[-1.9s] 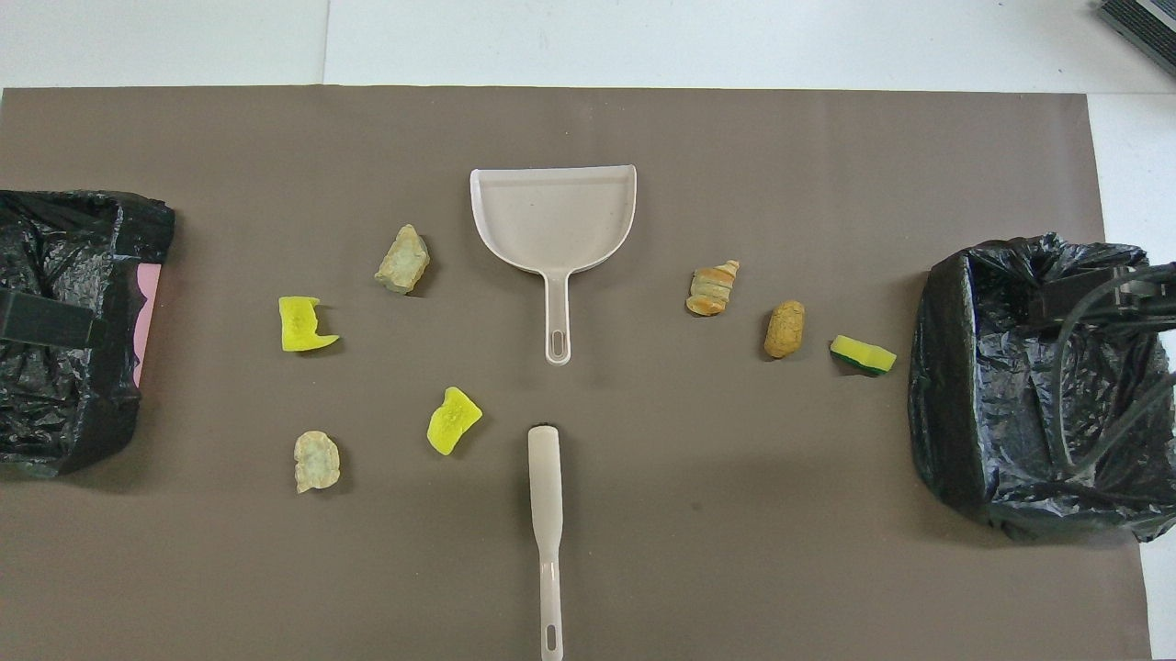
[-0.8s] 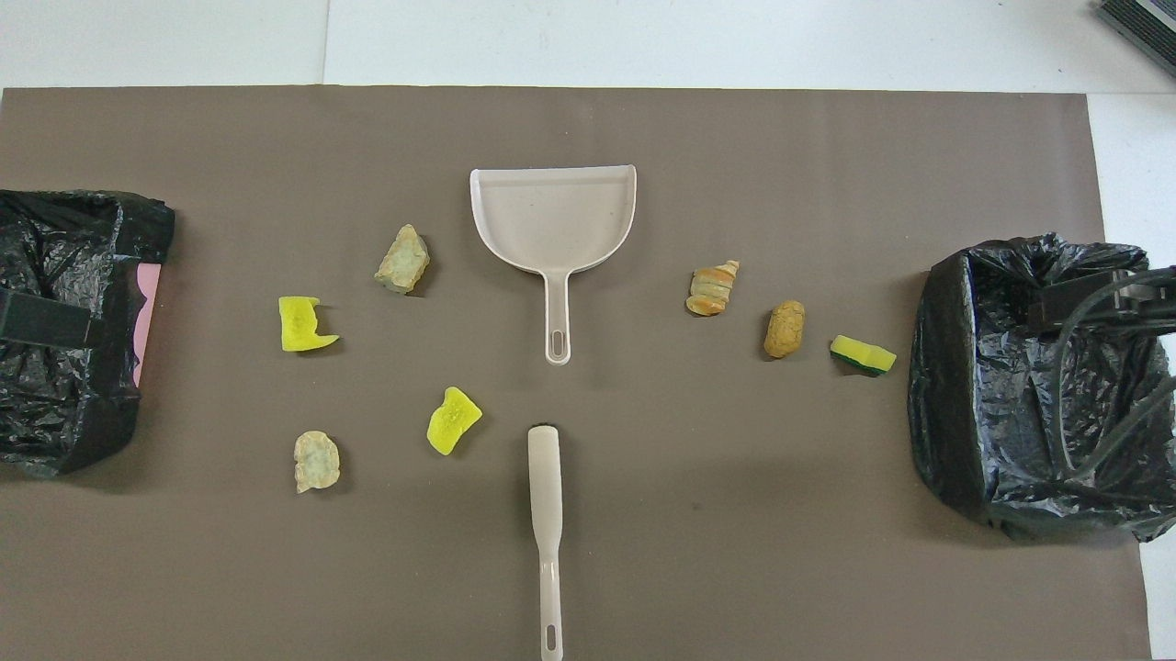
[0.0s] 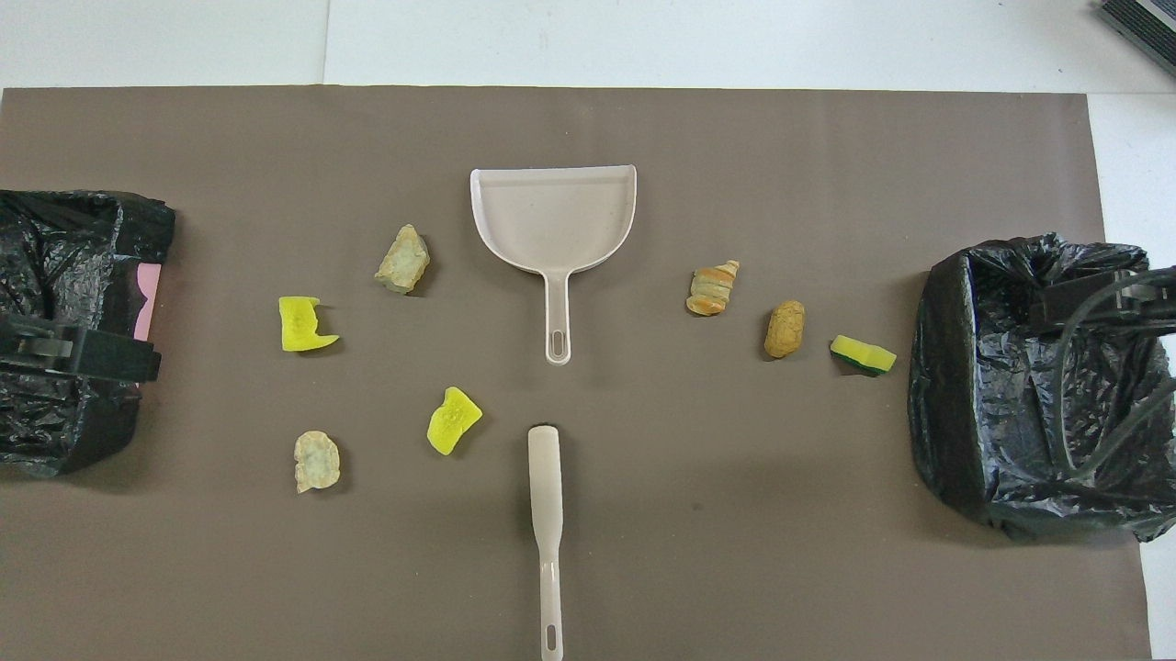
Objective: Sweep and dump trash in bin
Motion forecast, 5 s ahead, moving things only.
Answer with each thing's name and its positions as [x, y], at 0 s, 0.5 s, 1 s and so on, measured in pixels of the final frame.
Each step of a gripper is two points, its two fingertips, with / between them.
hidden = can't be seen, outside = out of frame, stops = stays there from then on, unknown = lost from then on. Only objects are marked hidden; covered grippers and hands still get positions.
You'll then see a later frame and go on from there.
beige dustpan: [555, 235] [555, 235] [555, 235] [555, 235] [555, 235] [555, 235] [553, 233] [553, 235] [557, 229] [574, 211] [611, 222]
beige hand brush: [546, 540] [546, 540] [546, 540] [546, 540] [546, 540] [546, 540] [546, 540] [553, 538] [489, 527] [374, 503] [283, 491]
robot's left gripper: [146, 364]/[29, 352] [295, 447]/[188, 433] [473, 507]/[385, 496] [548, 563]/[471, 552] [584, 606]/[512, 595] [577, 606]/[514, 598] [559, 604]/[531, 601] [555, 603]/[535, 600] [502, 582]/[481, 582] [392, 569]/[369, 573] [317, 546]/[294, 557]
robot's right gripper: [1143, 322]/[1040, 317] [1128, 319]/[1024, 317] [935, 261]/[846, 272] [762, 259]/[684, 271] [650, 280]/[579, 284] [594, 302]/[532, 307] [572, 302]/[550, 304] [586, 305]/[541, 309] [577, 306]/[556, 308] [617, 283]/[596, 290] [681, 279]/[662, 292]

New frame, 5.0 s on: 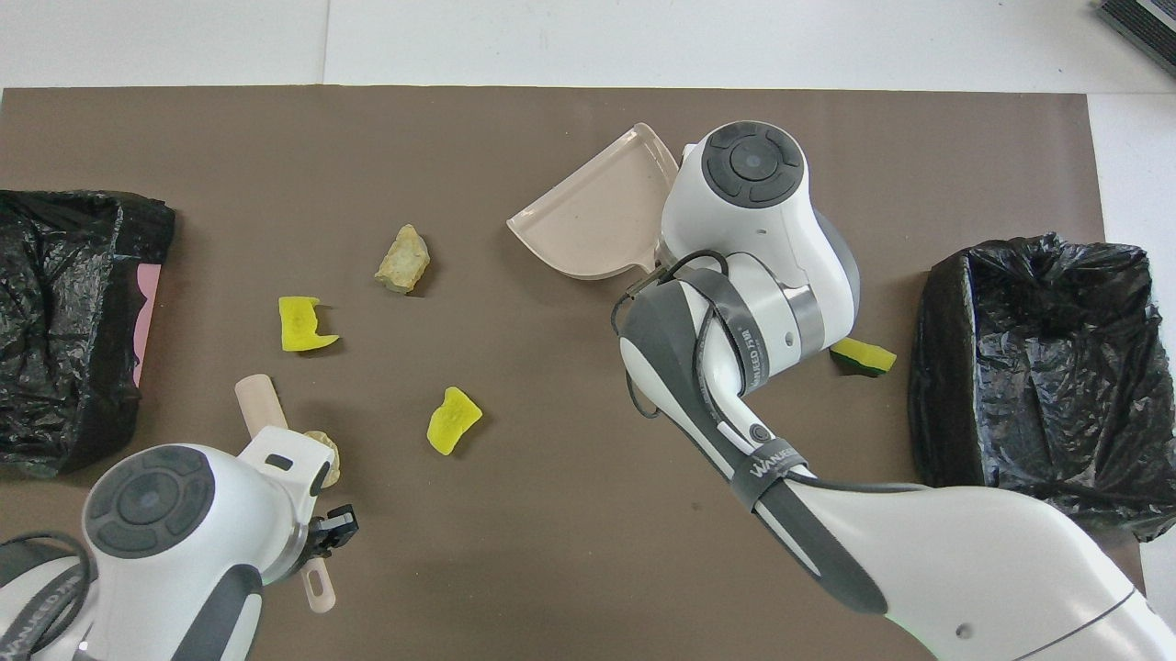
beige dustpan: [612, 219] [603, 258] [601, 329] [590, 372] [582, 377] [582, 376] [581, 378] [572, 380] stops
beige hand brush: [285, 488] [264, 518] [318, 505] [362, 491] [352, 488] [370, 491] [446, 471] [546, 468] [459, 405] [333, 354] [263, 372]
oval bread piece: [316, 461] [316, 461] [350, 442] [379, 428] [386, 425] [396, 419] [455, 392] [564, 362] stops
yellow-green sponge chunk: [454, 420] [454, 420] [454, 420] [454, 420] [454, 420] [454, 420] [495, 402] [594, 366] stops
robot's left gripper: [323, 547]/[301, 557] [298, 568]/[276, 580] [349, 553]/[329, 563] [395, 542]/[374, 550] [382, 536]/[361, 545] [393, 562]/[373, 572] [481, 522]/[463, 529] [572, 528]/[552, 531] [490, 468]/[469, 472] [342, 411]/[320, 414] [236, 424]/[214, 425]
robot's right gripper: [678, 279]/[660, 292] [688, 294]/[675, 313] [696, 323]/[691, 345] [680, 348]/[683, 370] [674, 346]/[678, 369] [677, 351]/[679, 374] [678, 357]/[679, 379] [666, 365]/[666, 387] stops

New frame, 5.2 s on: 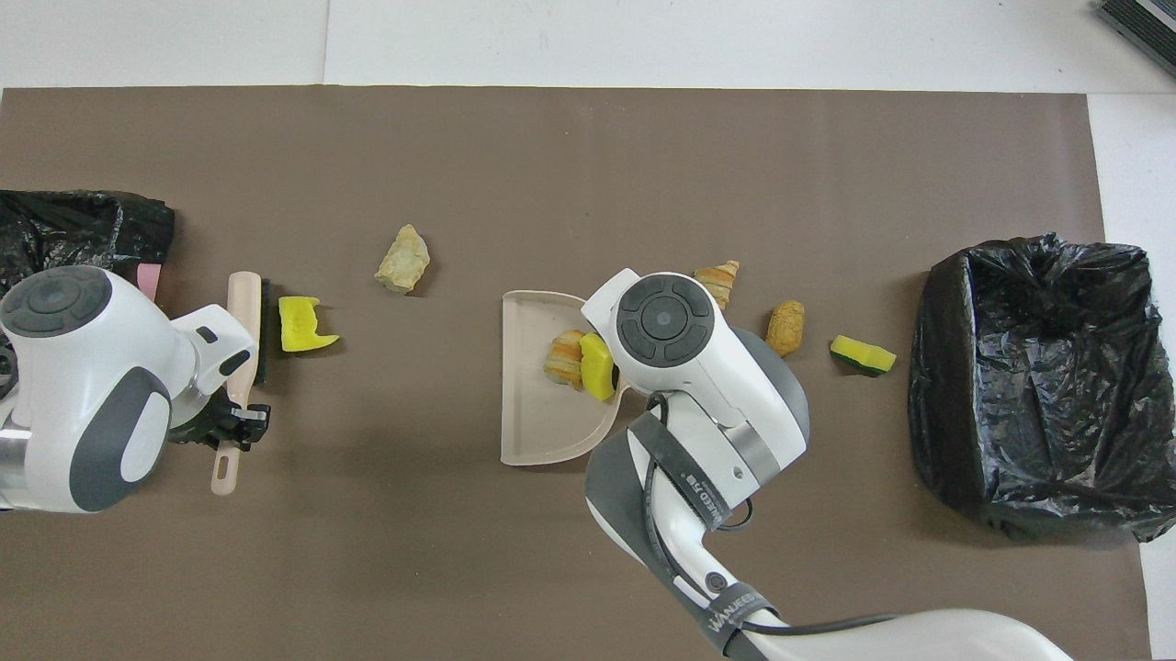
beige dustpan: [568, 378] [568, 376] [568, 376] [569, 376] [576, 370] [581, 365] [583, 367] [586, 369] [586, 371] [590, 369] [636, 341]
beige hand brush: [237, 378] [338, 398] [422, 418] [497, 443] [455, 413] [376, 344] [361, 308] [398, 328] [483, 372] [505, 390] [515, 446]
oval bread piece: [568, 358] [568, 358] [568, 358] [577, 360] [591, 357] [597, 353] [599, 354] [603, 358] [599, 362] [599, 360] [644, 332]
yellow-green sponge chunk: [597, 365] [597, 365] [597, 365] [598, 360] [602, 354] [608, 353] [609, 355] [612, 360] [610, 362] [612, 360] [661, 331]
notched yellow sponge piece: [305, 325] [387, 343] [471, 359] [546, 387] [554, 386] [557, 380] [558, 381] [560, 384] [555, 388] [557, 391] [605, 367]
wedge-shaped bread piece: [402, 259] [402, 259] [402, 259] [402, 259] [402, 259] [402, 259] [419, 268] [452, 284] [533, 320] [553, 327] [595, 304]
robot's left gripper: [244, 441]/[222, 442] [338, 459]/[317, 458] [430, 481]/[410, 480] [520, 517]/[500, 515] [468, 484]/[446, 484] [375, 407]/[353, 406] [329, 354]/[310, 350] [387, 388]/[368, 382] [479, 436]/[460, 431] [504, 450]/[484, 447] [493, 452]/[472, 453]
robot's right gripper: [664, 364]/[664, 386] [664, 364]/[664, 386] [665, 364]/[664, 386] [665, 364]/[664, 387] [677, 365]/[673, 388] [678, 370]/[673, 392] [678, 370]/[673, 392] [684, 376]/[678, 398] [679, 383]/[673, 405] [680, 381]/[673, 403] [702, 355]/[695, 378]

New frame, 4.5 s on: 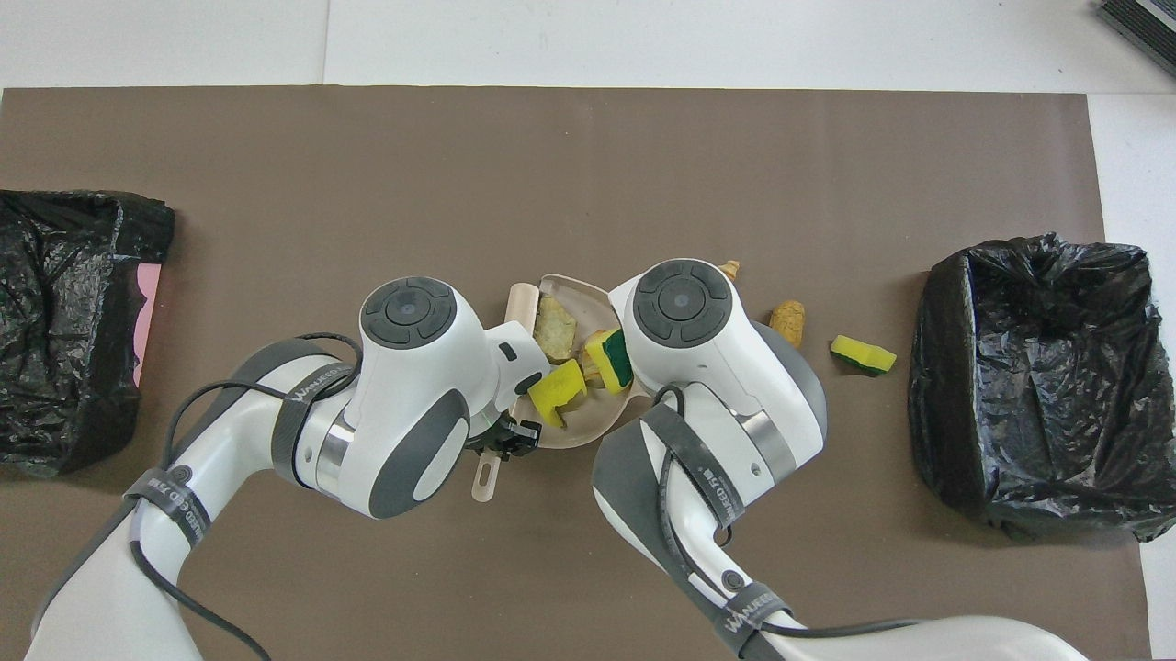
beige dustpan: [590, 369] [635, 342] [681, 314] [759, 288] [931, 282] [1080, 328] [1151, 372] [1164, 398] [1165, 398] [1170, 409] [1144, 379]
beige hand brush: [505, 389] [515, 445] [525, 502] [537, 556] stops
oval bread piece: [599, 360] [644, 332] [689, 304] [765, 277] [930, 270] [1075, 310] [1152, 349] [1128, 371] [1100, 370] [1053, 433] [1044, 440]
yellow-green sponge chunk: [612, 360] [661, 331] [710, 302] [791, 276] [958, 270] [1106, 310] [1168, 339] [1146, 351] [1127, 350] [1049, 407] [1051, 386]
notched yellow sponge piece: [557, 391] [605, 367] [653, 343] [734, 319] [896, 314] [1046, 360] [1126, 403] [1112, 429] [1101, 440] [1106, 444] hidden
wedge-shaped bread piece: [553, 327] [595, 304] [636, 281] [710, 258] [874, 250] [1016, 297] [1088, 343] [1047, 367] [1019, 371] stops
robot's left gripper: [504, 450]/[484, 447] [493, 452]/[472, 453] [506, 514]/[485, 517] [556, 619]/[536, 622] [558, 631]/[538, 632] [582, 591]/[524, 592] [471, 421]/[386, 414] [226, 333]/[118, 316] [149, 307]/[34, 292] [138, 299]/[24, 283] [124, 307]/[6, 291]
robot's right gripper: [680, 381]/[673, 403] [702, 355]/[695, 378] [753, 315]/[750, 338] [863, 289]/[863, 313] [1046, 282]/[1044, 306] outside outside outside outside outside outside

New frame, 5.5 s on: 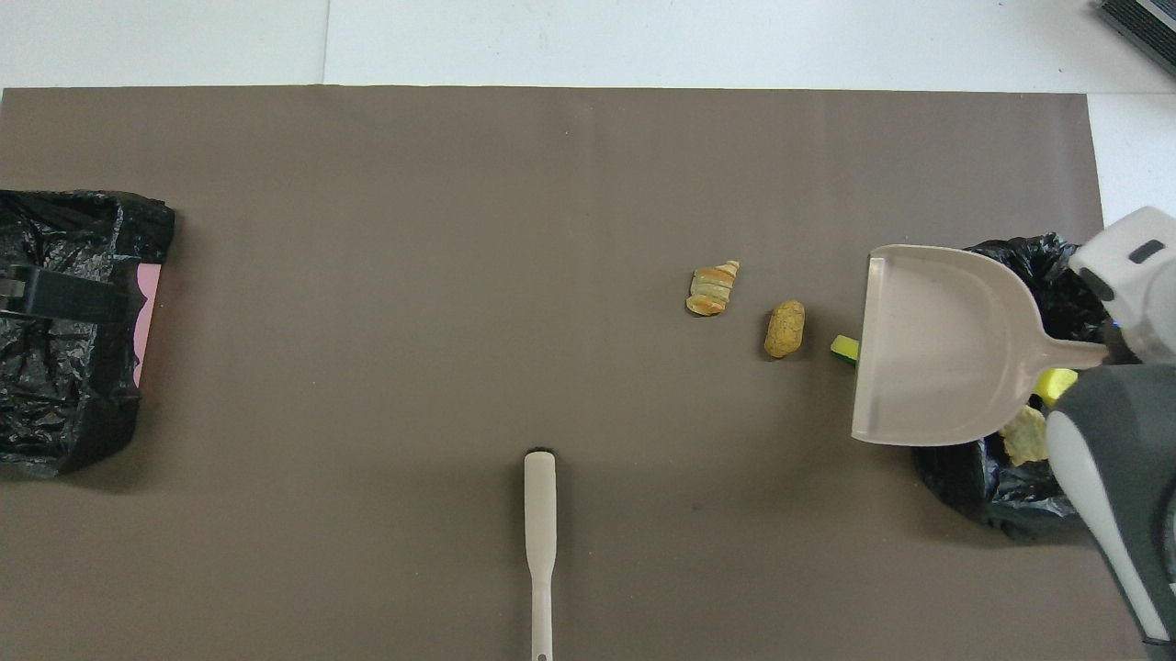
beige dustpan: [965, 347] [799, 316] [689, 279] [617, 270] [570, 273] stops
beige hand brush: [540, 558] [540, 558] [540, 558] [540, 558] [540, 558] [540, 558] [540, 558] [540, 558] [540, 558] [543, 559] [564, 550]
robot's left gripper: [113, 307]/outside [113, 307]/outside [114, 310]/outside [121, 314]/[4, 298] [122, 319]/[5, 304] [136, 327]/[21, 310] [265, 314]/[166, 294] [469, 328]/[389, 317] [564, 340]/[493, 335] [578, 335]/[511, 334] [576, 340]/[527, 340]
robot's right gripper: [1099, 341]/[1097, 369] [891, 339]/[882, 361] [767, 344]/[749, 359] [651, 355]/[628, 358] [570, 355]/[546, 353] [601, 346]/[531, 339] [604, 418]/[529, 418] [592, 526]/[519, 528] [585, 603]/[515, 603] [571, 610]/[523, 609] [566, 608]/[547, 607]

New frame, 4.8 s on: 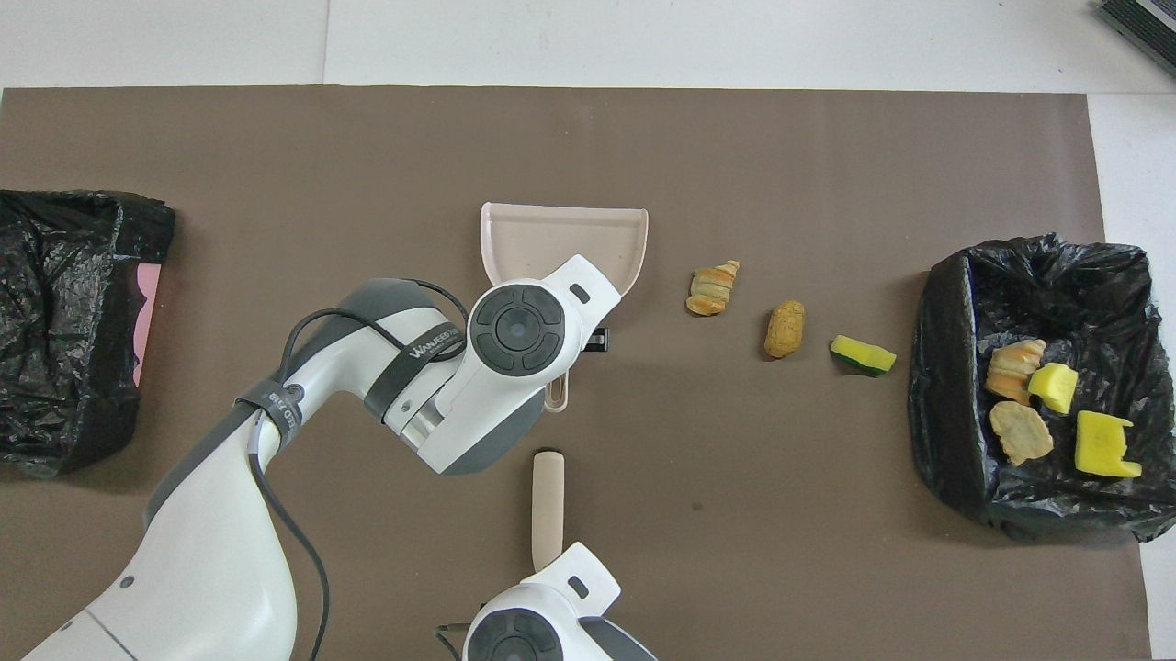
beige dustpan: [564, 274] [559, 274] [539, 280] [541, 298] [564, 316] [577, 323] [592, 334] stops
beige hand brush: [546, 560] [592, 534] [704, 476] [824, 429] [887, 410] [841, 394] [741, 378] [671, 394] [713, 360] [742, 328] [712, 328]
striped croissant piece: [713, 288] [713, 288] [713, 288] [713, 288] [713, 288] [708, 286] [686, 279] [641, 275] [641, 274] [641, 274] [626, 278]
golden-brown nugget: [785, 329] [785, 329] [785, 329] [785, 329] [785, 329] [760, 325] [695, 320] [605, 334] [585, 322] [571, 314] [571, 315]
narrow yellow-green sponge strip: [862, 354] [862, 354] hidden hidden [861, 356] [817, 352] [717, 343] [639, 364] [673, 329] [697, 300] [678, 305]
robot's left gripper: [582, 339]/[517, 339] [563, 341]/[541, 341] [515, 349]/[493, 341] [485, 354]/[469, 336] [494, 352]/[484, 331] [504, 361]/[495, 341] [511, 375]/[502, 354] stops
robot's right gripper: [558, 610]/[539, 609] [602, 577]/[582, 575] [685, 522]/[664, 519] [840, 469]/[818, 463] [924, 450]/[902, 446] [859, 431]/[839, 430] [760, 411]/[742, 413] [681, 437]/[664, 442] [712, 418]/[694, 423] [776, 357]/[758, 363] [742, 352]/[726, 359]

